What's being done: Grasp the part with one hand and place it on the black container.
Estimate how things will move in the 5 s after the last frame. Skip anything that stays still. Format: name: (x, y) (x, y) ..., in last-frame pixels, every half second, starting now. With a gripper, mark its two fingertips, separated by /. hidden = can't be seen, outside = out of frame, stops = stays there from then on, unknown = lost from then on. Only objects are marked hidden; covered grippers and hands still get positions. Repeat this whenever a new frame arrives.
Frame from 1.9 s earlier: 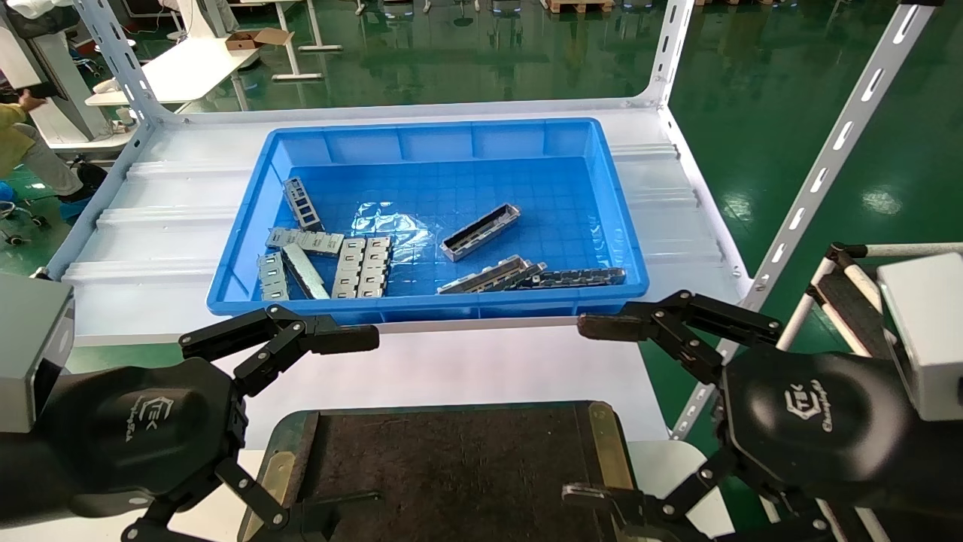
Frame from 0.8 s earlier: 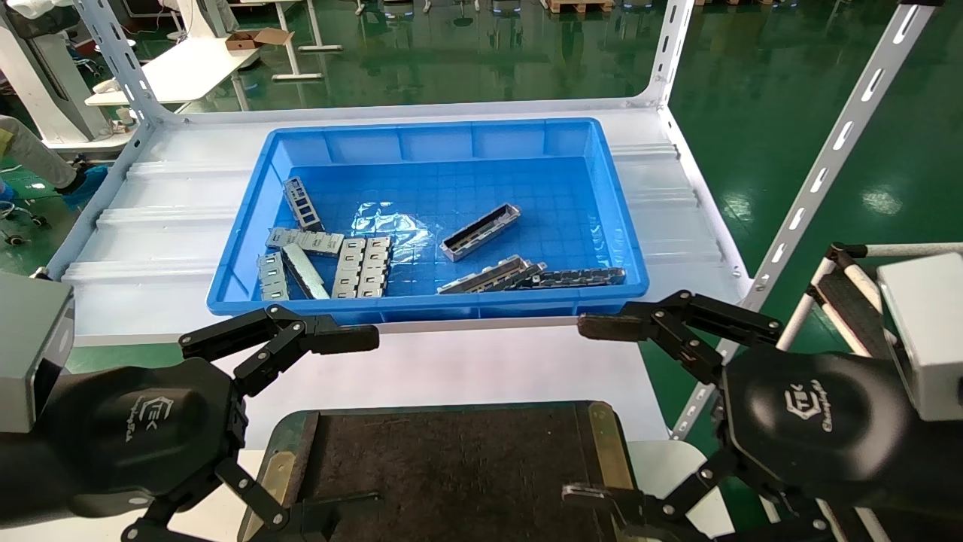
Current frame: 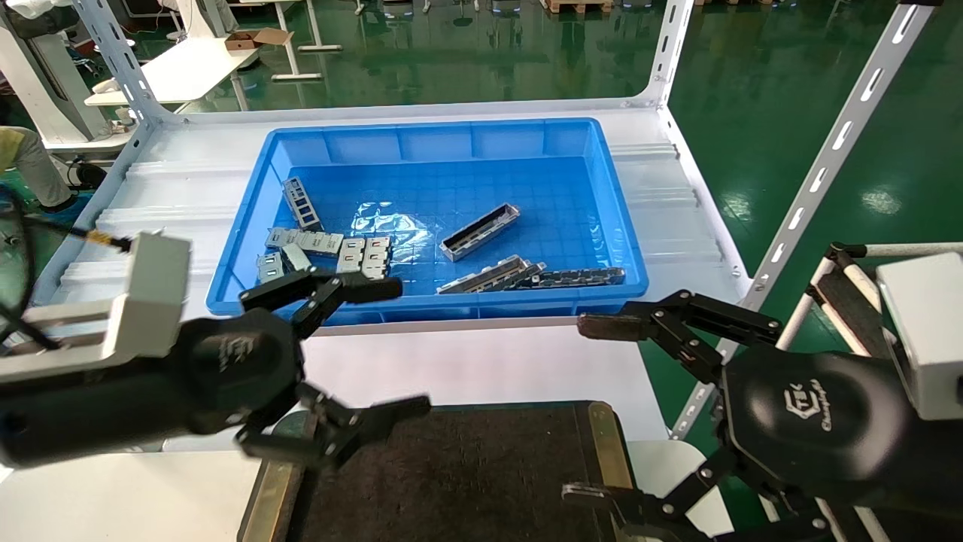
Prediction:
rectangular metal part: (481, 232) (481, 232) (481, 232) (481, 232) (481, 232) (481, 232) (481, 232) (495, 218) (517, 195) (539, 172) (564, 227)
robot's left gripper: (412, 398)/(392, 301) (466, 311)/(436, 243) (486, 240)/(450, 191) (493, 230)/(456, 188) (488, 243)/(451, 204) (478, 248)/(440, 212) (475, 249)/(444, 222) (472, 245)/(457, 231) (481, 195)/(470, 186) (515, 183)/(504, 172) (533, 256)/(524, 242)
robot's right gripper: (578, 495)/(578, 323) (578, 495)/(578, 323) (578, 495)/(577, 323) (578, 495)/(577, 323) (578, 495)/(577, 323) (575, 491)/(576, 325) (560, 466)/(563, 340) (547, 427)/(549, 369) (544, 404)/(545, 390) stops

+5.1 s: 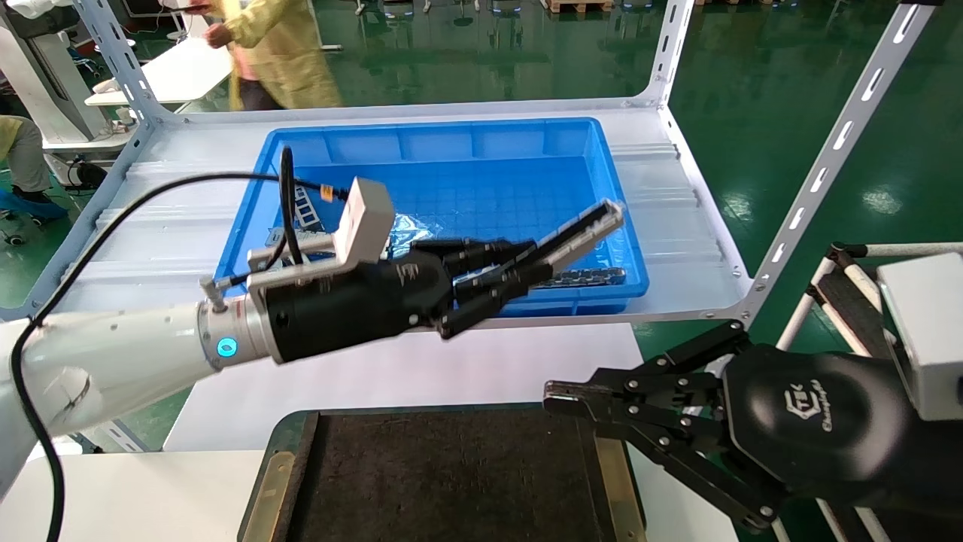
rectangular metal part: (569, 242) (558, 382) (536, 430) (530, 444) (510, 447) (497, 456) (493, 460) (491, 461) (497, 464) stops
robot's left gripper: (534, 276)/(526, 262) (534, 403)/(525, 389) (523, 463)/(512, 452) (523, 465)/(511, 459) (513, 466)/(500, 463) (501, 475)/(489, 473) (496, 478)/(484, 477) (494, 482)/(481, 482) (503, 471)/(483, 471) (521, 446)/(484, 438) (511, 469)/(466, 440)
robot's right gripper: (544, 401)/(544, 392) (544, 401)/(544, 392) (544, 401)/(544, 392) (544, 401)/(544, 392) (544, 401)/(544, 392) (544, 401)/(544, 392) (544, 401)/(544, 392) (544, 402)/(545, 391) (546, 420)/(547, 375) (558, 460)/(560, 344) (573, 488)/(574, 327)

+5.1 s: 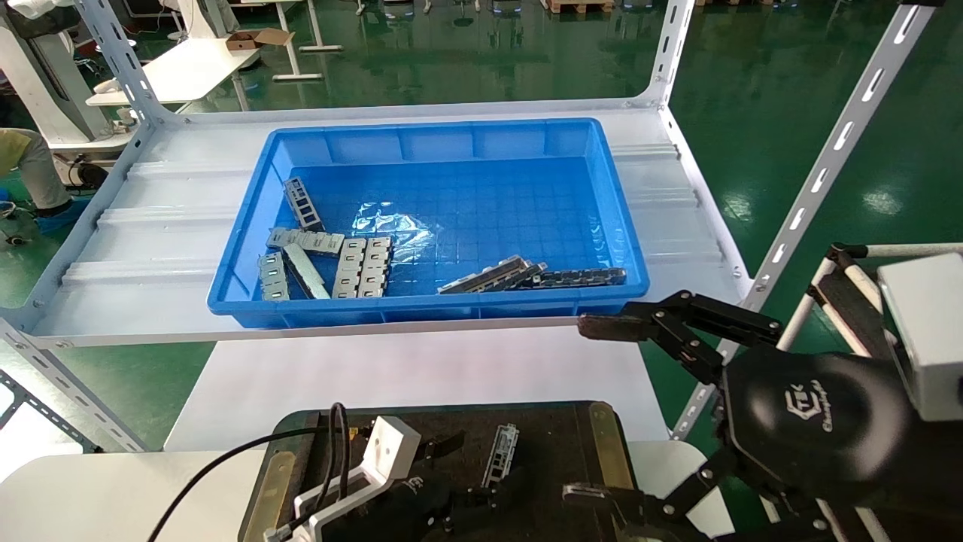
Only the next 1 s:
robot's left gripper: (505, 473)/(460, 440) (459, 479)/(419, 433) (421, 476)/(383, 428)

